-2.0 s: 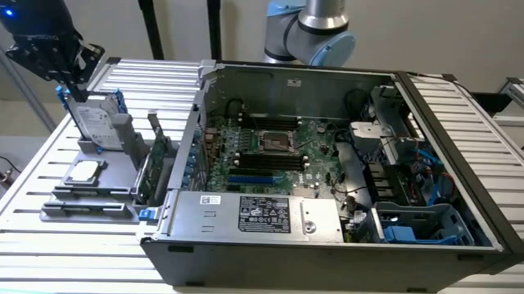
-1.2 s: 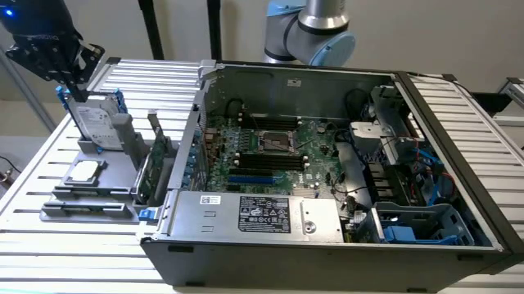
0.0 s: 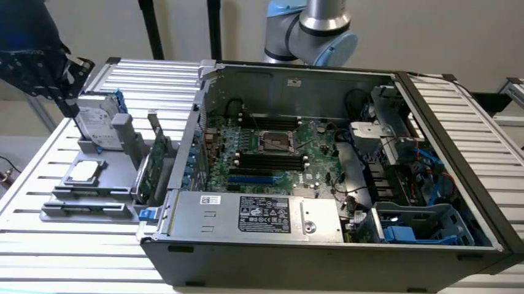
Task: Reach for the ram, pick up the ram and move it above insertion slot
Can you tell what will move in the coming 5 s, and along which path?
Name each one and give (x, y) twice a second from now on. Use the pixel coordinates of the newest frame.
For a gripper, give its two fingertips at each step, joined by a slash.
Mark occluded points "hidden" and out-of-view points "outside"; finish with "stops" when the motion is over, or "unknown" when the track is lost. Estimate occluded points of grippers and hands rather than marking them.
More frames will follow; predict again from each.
gripper: (75, 114)/(74, 114) (68, 125)/(68, 125) (63, 136)/(62, 136) (62, 138)/(62, 138) (62, 138)/(62, 138) (62, 139)/(62, 139) stops

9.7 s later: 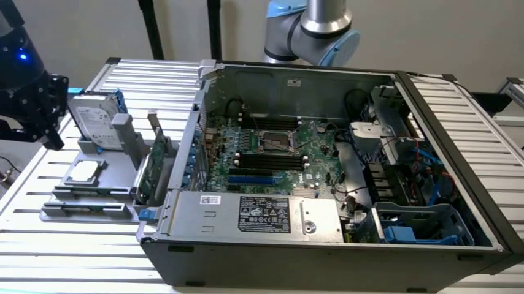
gripper: (57, 148)/(56, 148) (57, 149)/(57, 149) (58, 149)/(58, 150) (62, 146)/(56, 153) (65, 145)/(54, 158) (68, 149)/(57, 162) (70, 153)/(60, 166) (72, 158)/(62, 171) (73, 164)/(63, 178) (74, 169)/(65, 183) (76, 174)/(67, 188)

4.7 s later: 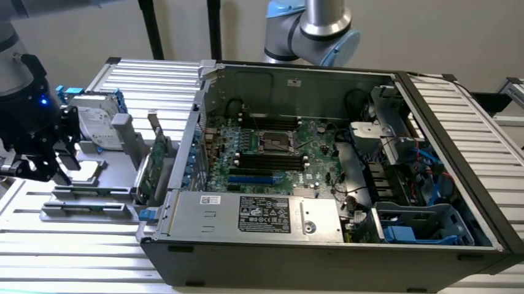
gripper: (75, 171)/(66, 185) (77, 176)/(67, 190) (78, 180)/(69, 194) (80, 184)/(72, 198) (82, 188)/(74, 201) (84, 191)/(77, 205) (86, 194)/(79, 208) (87, 198)/(81, 211) (89, 201)/(83, 214) (91, 203)/(85, 216) (92, 203)/(87, 217)

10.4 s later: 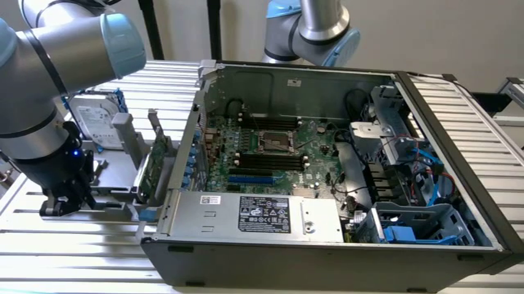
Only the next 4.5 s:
green RAM stick: (84, 206) (84, 204) (83, 203) (81, 201) (79, 198) (76, 191) (75, 184) (75, 176) (75, 167) (75, 158)
gripper: (89, 207)/(88, 209) (88, 207)/(88, 208) (87, 205)/(87, 207) (86, 204)/(86, 205) (84, 200)/(83, 202) (79, 194)/(79, 196) (78, 186)/(77, 188) (77, 178)/(76, 180) (78, 170)/(78, 172) (82, 160)/(81, 162)

